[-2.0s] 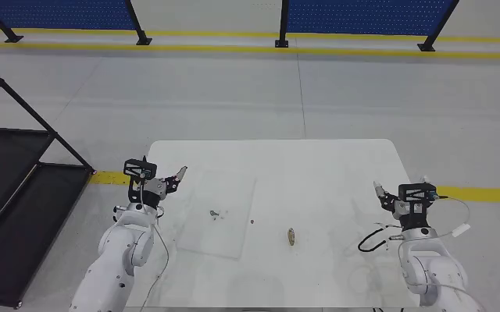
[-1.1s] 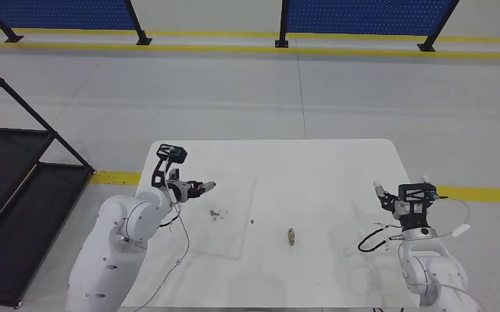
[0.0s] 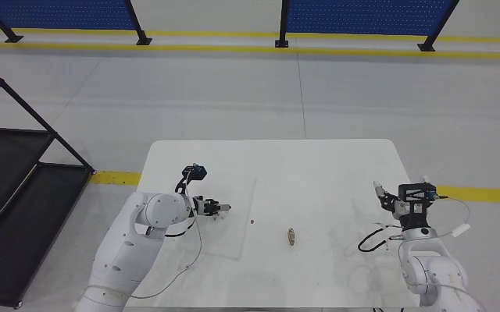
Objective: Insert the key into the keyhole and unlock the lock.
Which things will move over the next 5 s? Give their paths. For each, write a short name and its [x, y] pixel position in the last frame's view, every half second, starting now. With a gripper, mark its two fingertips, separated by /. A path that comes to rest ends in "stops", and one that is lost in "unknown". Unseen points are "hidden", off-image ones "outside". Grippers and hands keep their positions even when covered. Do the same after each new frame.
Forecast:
small silver key: [214, 213] [214, 213] [214, 213] [214, 213] [215, 213] [216, 213] [216, 214] [193, 213] stops
robot's left gripper: [200, 204]/[231, 207] [209, 208]/[226, 210] [209, 213]/[223, 214] [211, 213]/[220, 214] [215, 214]/[216, 214] [219, 207]/[220, 207] [216, 213]/[216, 213] [191, 213]/[190, 213] stops
robot's right gripper: [371, 183]/[425, 179] [372, 182]/[425, 179] [371, 183]/[425, 179] [371, 183]/[425, 179] [372, 182]/[425, 179] [372, 182]/[425, 179] [372, 182]/[425, 179] [372, 182]/[425, 179] [371, 183]/[425, 179] [334, 195]/[383, 175] [302, 237]/[341, 206]

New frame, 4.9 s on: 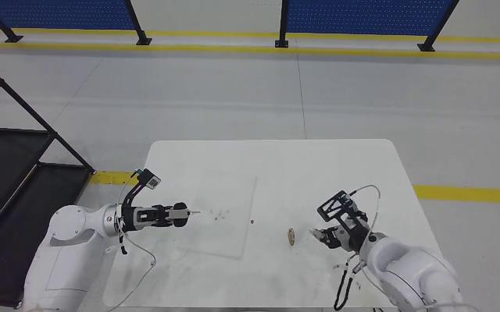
brass padlock: [291, 236] [291, 236] [291, 236] [291, 236] [291, 236] [291, 236] [291, 236] [291, 236] [288, 235] [272, 231] [261, 229]
robot's right gripper: [307, 232]/[348, 202] [288, 235]/[326, 207] [288, 232]/[326, 207] [279, 236]/[316, 209] [273, 235]/[311, 215] [279, 243]/[315, 221] [278, 245]/[306, 228] [283, 240]/[300, 231] [289, 239]/[290, 238] [269, 231]/[269, 231] [255, 233]/[255, 233]

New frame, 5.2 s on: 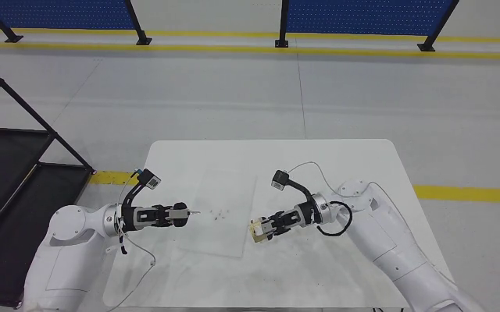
small silver key: [192, 212] [192, 212] [192, 212] [198, 213] [221, 219] [227, 220] [230, 214] stops
brass padlock: [261, 230] [254, 214] stops
robot's left gripper: [190, 213]/[190, 213] [190, 213]/[190, 213] [190, 213]/[190, 213] [196, 213]/[195, 213] [219, 219]/[219, 219] [224, 220]/[224, 220] [229, 215]/[229, 215] stops
robot's right gripper: [255, 233]/[255, 233] [247, 214]/[246, 215] [247, 215]/[247, 215] [247, 215]/[247, 215] [247, 215]/[247, 215] [247, 215]/[247, 215] [244, 211]/[244, 211] stops

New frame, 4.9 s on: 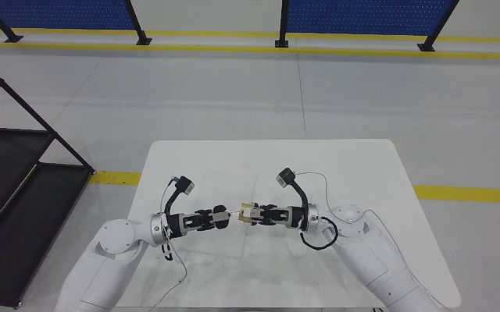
small silver key: [233, 213] [222, 213] [213, 194] [213, 186] [215, 185] [213, 192] [214, 194] [215, 195] [219, 200] [224, 213] [230, 215]
brass padlock: [251, 214] [252, 215] [252, 215] [252, 215] [252, 215] [252, 215] [252, 215] [252, 215] [252, 215] [262, 220] [257, 214]
robot's left gripper: [230, 214]/[230, 214] [221, 214]/[221, 214] [212, 195]/[212, 195] [210, 185]/[210, 185] [211, 183]/[211, 183] [214, 193]/[214, 194] [213, 194]/[213, 195] [215, 196]/[215, 196] [218, 201]/[218, 201] [223, 213]/[223, 213] [229, 216]/[229, 216]
robot's right gripper: [243, 213]/[243, 213] [245, 216]/[245, 216] [245, 215]/[245, 216] [245, 215]/[245, 216] [245, 215]/[245, 216] [245, 215]/[245, 216] [245, 215]/[245, 216] [245, 215]/[245, 216] [245, 215]/[245, 216] [254, 222]/[254, 222] [250, 215]/[249, 215]

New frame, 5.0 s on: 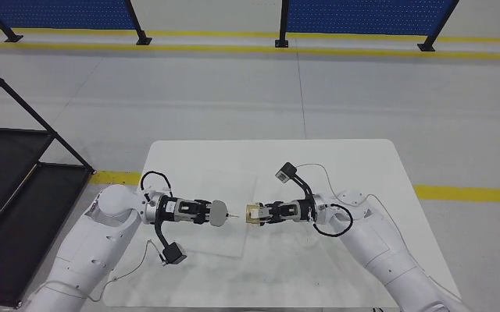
small silver key: [230, 215] [232, 215] [234, 215] [235, 215] [236, 215] [238, 216] stops
robot's left gripper: [229, 216]/[229, 216] [232, 217]/[232, 217] [233, 217]/[233, 217] [233, 217]/[233, 217] [234, 217]/[234, 217] [236, 216]/[236, 217] [238, 218]/[238, 218] [239, 219]/[239, 219] [222, 205]/[224, 235] [213, 184]/[222, 238] [223, 177]/[219, 232]

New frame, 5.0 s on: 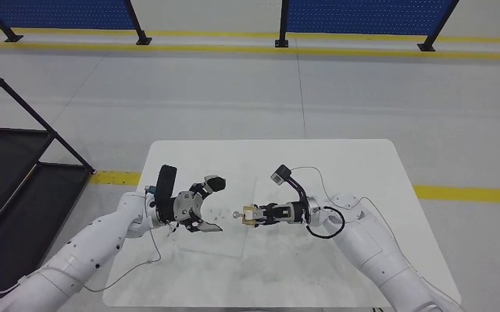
robot's left gripper: [223, 177]/[219, 232] [221, 180]/[218, 230] [221, 178]/[216, 206] [216, 210]/[209, 208] [220, 215]/[213, 215] [233, 216]/[230, 216] [236, 213]/[235, 213] [237, 214]/[237, 214] stops

